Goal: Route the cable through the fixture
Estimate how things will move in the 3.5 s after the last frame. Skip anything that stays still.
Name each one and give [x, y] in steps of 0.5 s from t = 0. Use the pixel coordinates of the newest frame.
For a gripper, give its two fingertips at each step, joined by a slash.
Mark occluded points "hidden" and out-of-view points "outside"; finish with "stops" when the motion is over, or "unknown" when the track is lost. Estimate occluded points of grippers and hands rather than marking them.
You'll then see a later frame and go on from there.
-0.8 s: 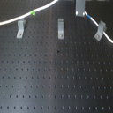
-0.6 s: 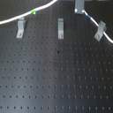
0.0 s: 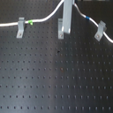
white cable: [56, 14] [56, 16] [55, 18] [54, 20] [54, 21] [53, 22] [53, 22] [53, 23]
robot gripper: [69, 4]/[70, 2] [70, 10]/[70, 8] [67, 14]/[67, 12] [56, 15]/[56, 13] [54, 17]/[54, 15] [53, 19]/[53, 17] [52, 20]/[52, 18] [51, 21]/[52, 18]

